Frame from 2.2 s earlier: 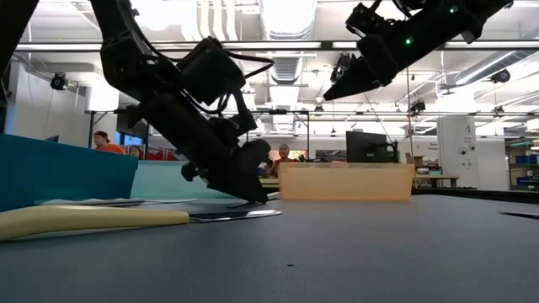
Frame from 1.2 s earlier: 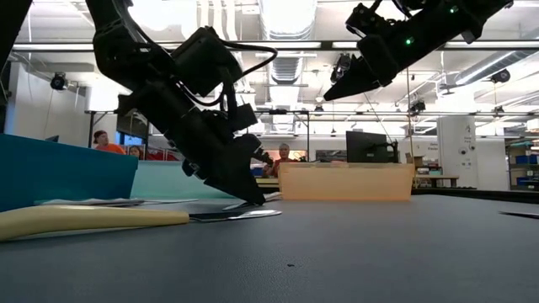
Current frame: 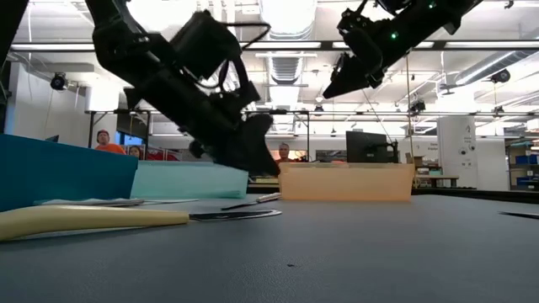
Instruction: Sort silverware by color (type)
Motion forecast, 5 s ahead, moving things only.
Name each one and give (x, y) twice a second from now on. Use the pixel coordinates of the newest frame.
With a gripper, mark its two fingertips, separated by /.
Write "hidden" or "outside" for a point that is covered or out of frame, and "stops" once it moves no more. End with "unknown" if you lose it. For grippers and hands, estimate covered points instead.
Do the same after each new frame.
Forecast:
silver table knife: (254, 201) (254, 201) (253, 201) (264, 181) (250, 133) (228, 108) (202, 134) (200, 148) (203, 156) (204, 161) (200, 165)
robot's left gripper: (260, 169)/(274, 170) (254, 192)/(269, 195) (258, 200)/(264, 201) (258, 194)/(259, 194) (250, 135)/(250, 135) (213, 100)/(213, 100) (196, 128)/(196, 128) (196, 148)/(196, 148) (204, 156)/(204, 156) (206, 159)/(206, 159) (208, 166)/(208, 166)
robot's right gripper: (324, 97)/(324, 97) (326, 101)/(326, 101) (327, 102)/(327, 102) (328, 104)/(328, 104) (345, 109)/(345, 109) (340, 96)/(340, 96) (340, 99)/(340, 99) stops

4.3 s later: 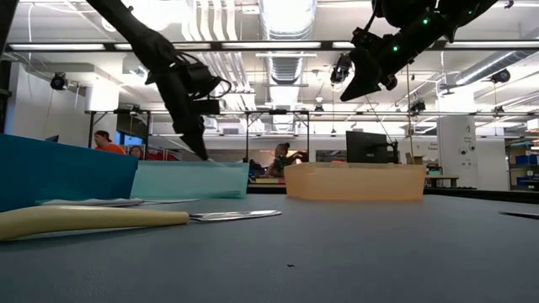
silver table knife: (205, 159) (204, 163) (194, 167) (194, 177) (202, 194) stops
robot's left gripper: (204, 157)/(204, 157) (207, 163)/(207, 163) (205, 169)/(205, 169) (203, 169)/(203, 170) (214, 152)/(215, 153) (215, 102)/(216, 102) (221, 75)/(221, 74) (223, 80)/(224, 78) (225, 78)/(225, 76) stops
robot's right gripper: (341, 100)/(341, 100) (342, 100)/(342, 100) (341, 100)/(341, 100) (341, 100)/(341, 100) (338, 97)/(338, 97) (333, 89)/(333, 89) (319, 74)/(319, 74) (310, 77)/(310, 77) (316, 64)/(316, 64) (329, 59)/(329, 59) (359, 115)/(359, 115)

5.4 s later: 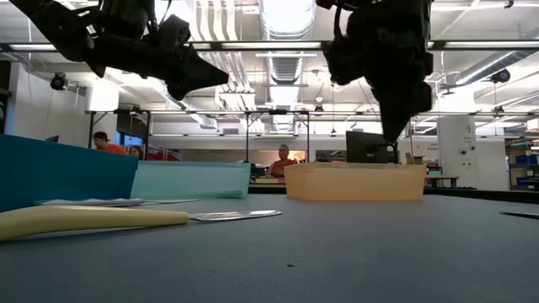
cream-handled knife: (526, 215) (526, 215) (526, 215) (526, 215) (526, 215) (522, 216) (508, 206) (397, 124) (310, 62) (277, 21) (280, 21)
robot's left gripper: (226, 78)/(226, 77) (226, 78)/(226, 76) (226, 76)/(226, 74) (226, 76)/(226, 74) (226, 76)/(226, 75) (226, 76)/(227, 74) (227, 76)/(227, 74) (229, 64)/(229, 61) (222, 11)/(220, 7) outside outside
robot's right gripper: (388, 139)/(388, 140) (504, 152)/(504, 152) outside outside outside outside outside (405, 135)/(405, 135) (283, 11)/(283, 12) outside outside

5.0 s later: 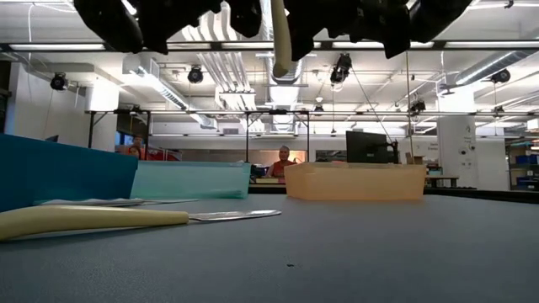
cream-handled knife: (126, 220) (126, 220) (120, 216) (105, 212) (99, 213) (99, 213) (99, 213) (99, 213) (108, 212) (118, 210) (117, 210)
cream-handled knife: (280, 21) (276, 25) (252, 77) (237, 187) (266, 232) stops
robot's left gripper: outside outside outside outside (234, 42)/(234, 42) (169, 107)/(169, 107) (167, 133)/(165, 132) (169, 179)/(164, 182) (164, 206)/(161, 211) (169, 209)/(169, 210) (175, 196)/(175, 196)
robot's right gripper: outside outside outside/(265, 10) (274, 23)/(264, 38) (314, 80)/(310, 92) (367, 85)/(359, 97) (406, 89)/(391, 102) (413, 103)/(398, 114) (408, 99)/(394, 110) stops

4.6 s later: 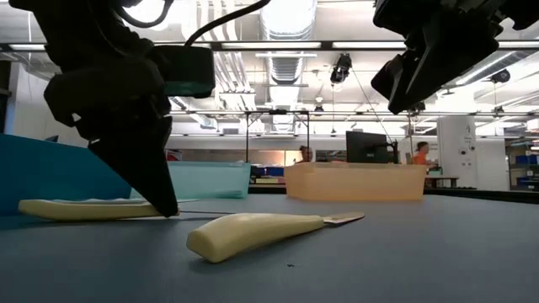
cream-handled knife: (118, 210) (116, 210) (116, 211) (116, 211) (116, 211) (116, 211) (118, 207) (126, 187) (133, 167) (108, 131) (60, 84)
robot's left gripper: (170, 208)/(170, 209) (178, 183)/(178, 182) (198, 135)/(198, 135) (187, 154)/(186, 154) (172, 178)/(164, 181) (176, 183)/(170, 186) (170, 221)/(166, 227) (167, 229)/(167, 230) (182, 195)/(182, 196) (181, 87)/(180, 85) (83, 62)/(82, 60)
robot's right gripper: (408, 99)/(394, 110) (409, 100)/(394, 111) (400, 92)/(384, 103) (378, 103)/(366, 111) (373, 101)/(361, 109) stops

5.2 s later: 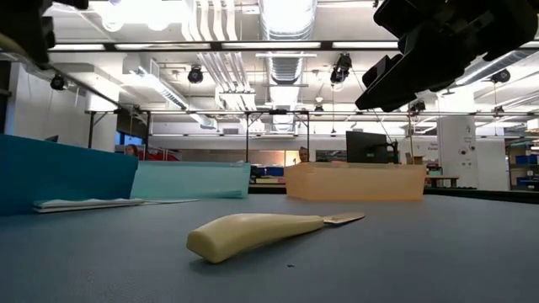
cream-handled knife: (40, 65) (21, 94) (17, 117) hidden hidden hidden hidden hidden hidden hidden hidden
robot's left gripper: (50, 66)/(50, 64) (20, 95)/(21, 94) (21, 120)/(22, 120) (15, 137)/(16, 139) (10, 146)/(11, 149) (4, 145)/(7, 152) (58, 106)/(61, 107) (160, 82)/(160, 80) (168, 75)/(168, 71) (153, 49)/(154, 45) (144, 43)/(146, 40)
robot's right gripper: (367, 100)/(358, 107) (367, 99)/(357, 106) (366, 98)/(357, 105) (366, 97)/(356, 104) (365, 96)/(356, 103) (365, 96)/(356, 103) (364, 95)/(356, 103) (344, 92)/(340, 98) (301, 72)/(301, 73) (237, 91)/(238, 91) (199, 110)/(200, 110)

